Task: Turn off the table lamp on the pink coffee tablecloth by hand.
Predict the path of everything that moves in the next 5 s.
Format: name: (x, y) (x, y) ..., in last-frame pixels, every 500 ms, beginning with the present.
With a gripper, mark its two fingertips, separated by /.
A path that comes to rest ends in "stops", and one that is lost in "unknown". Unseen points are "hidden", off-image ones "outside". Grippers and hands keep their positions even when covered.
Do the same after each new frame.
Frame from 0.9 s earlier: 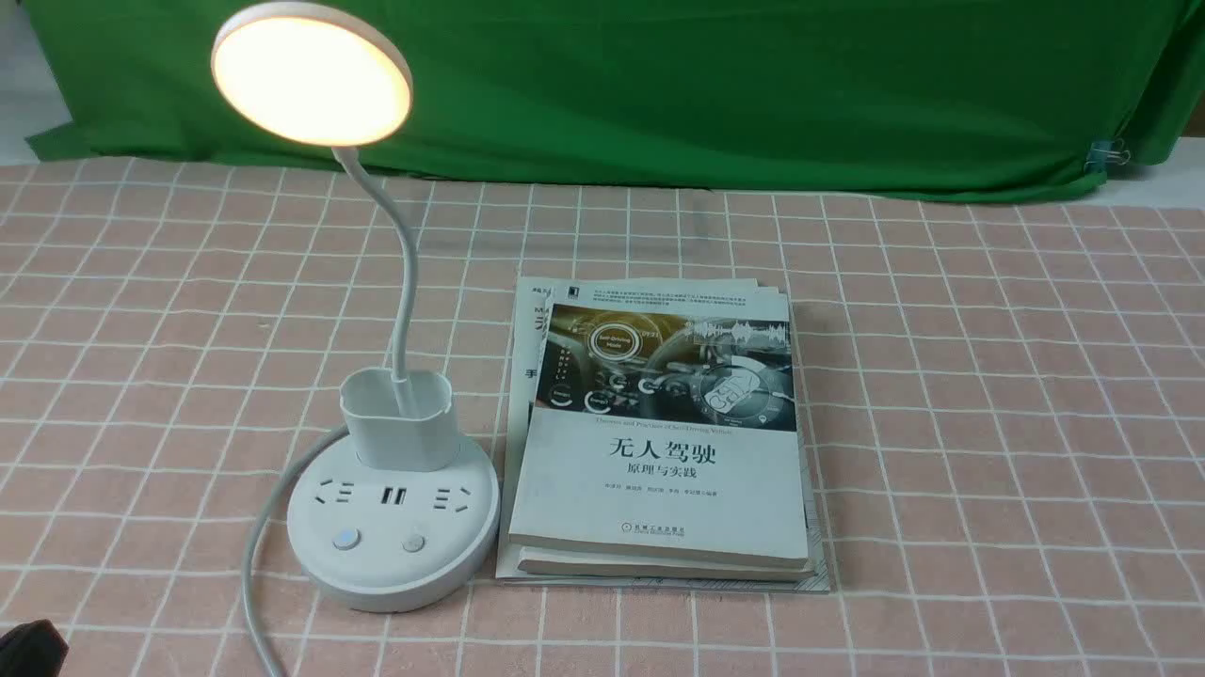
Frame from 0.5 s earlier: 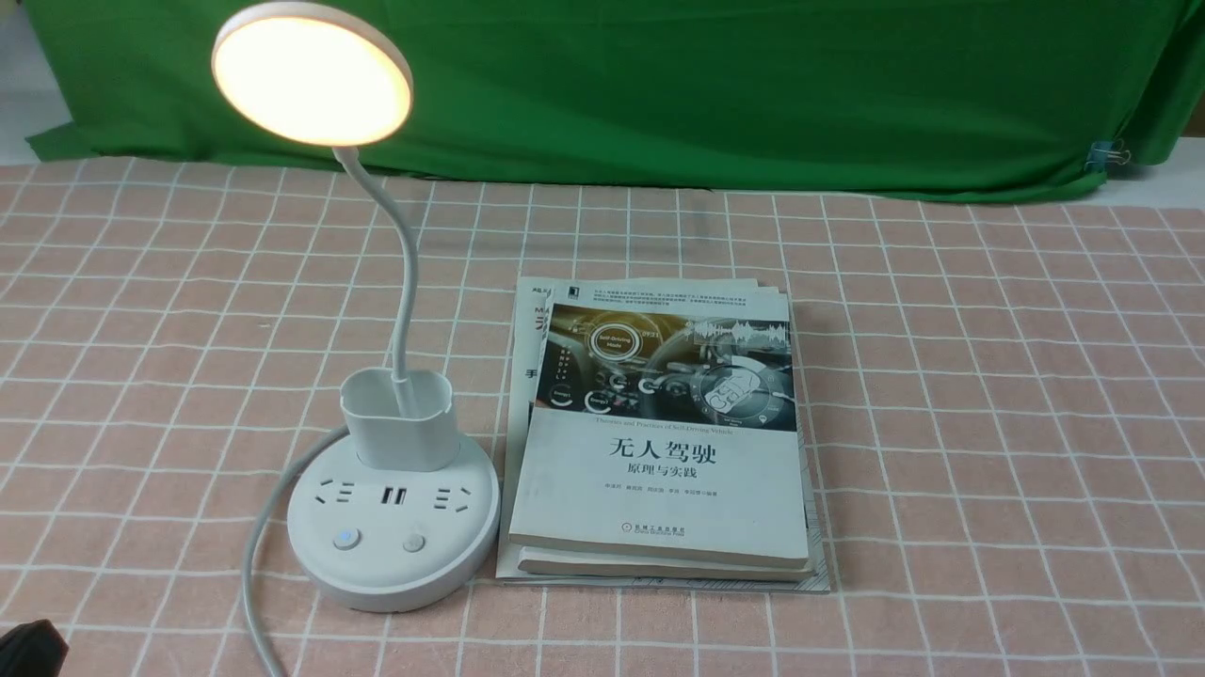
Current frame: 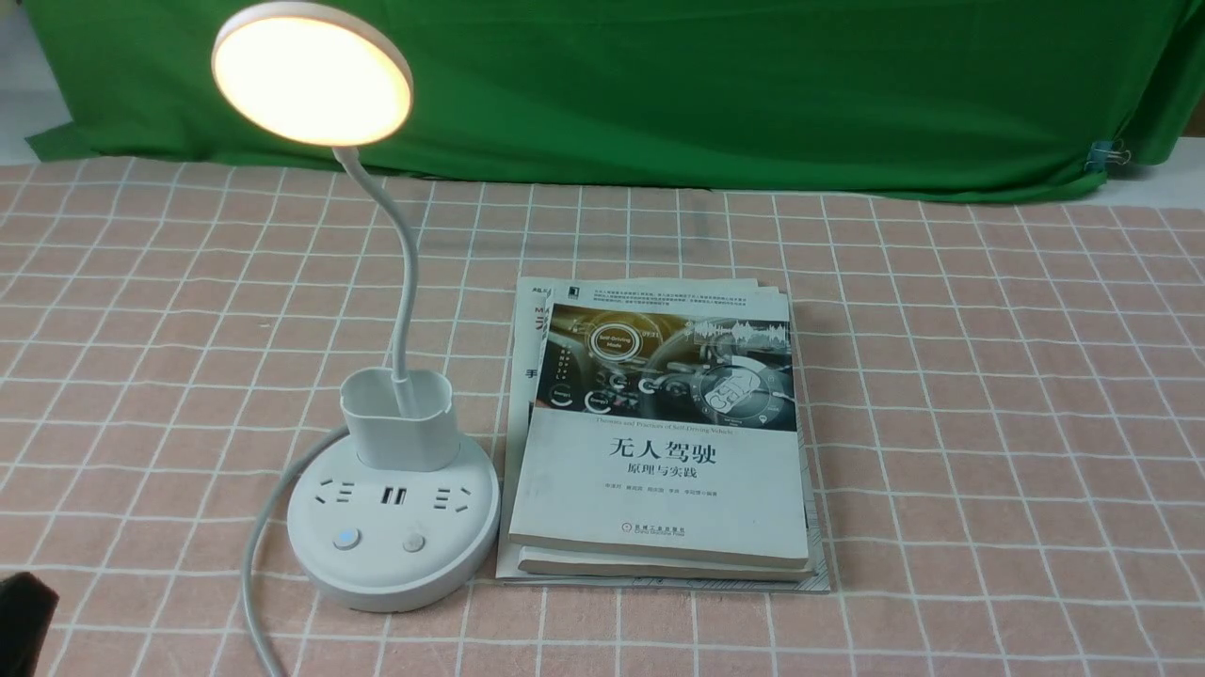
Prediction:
robot's left gripper: (5, 568)/(8, 568) outside (219, 594)/(221, 594) (414, 518)/(414, 518) (439, 506)/(439, 506) (443, 515)/(443, 515) (433, 486)/(433, 486) (427, 509)/(427, 509) (429, 497)/(429, 497) (421, 497)/(421, 497) (324, 463)/(325, 463)

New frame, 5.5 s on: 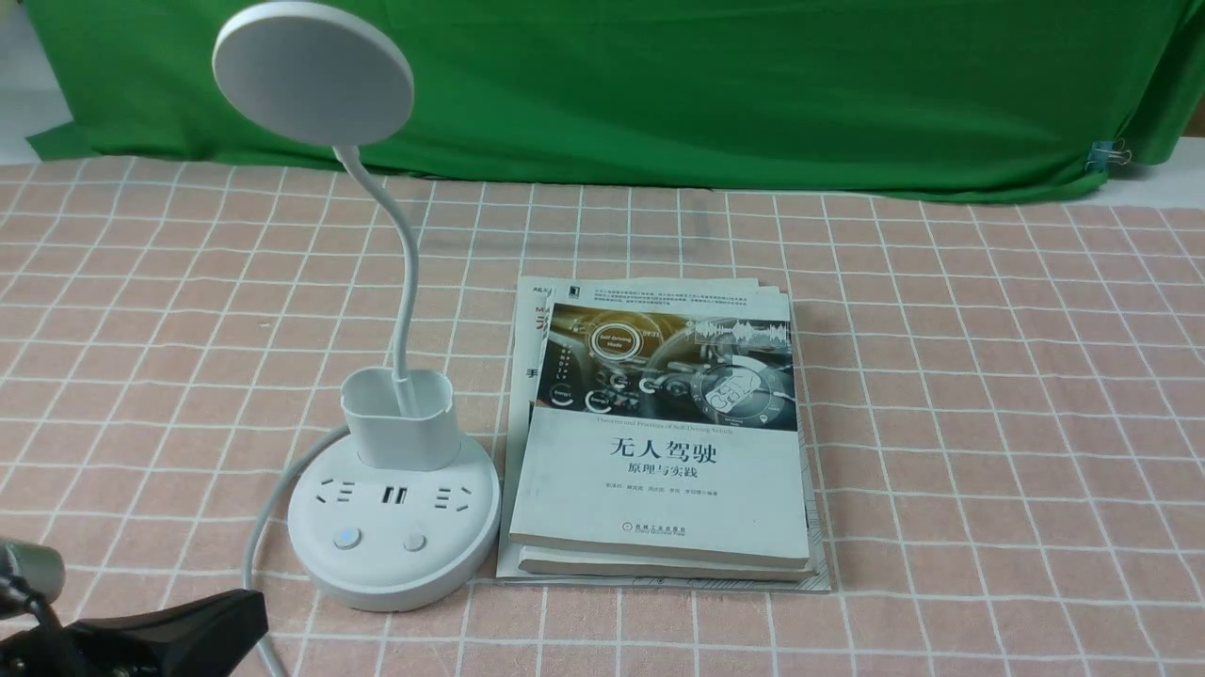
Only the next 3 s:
robot's left gripper: (254, 575)/(255, 575) (178, 534)/(179, 534) outside (42, 611)/(43, 611) stops

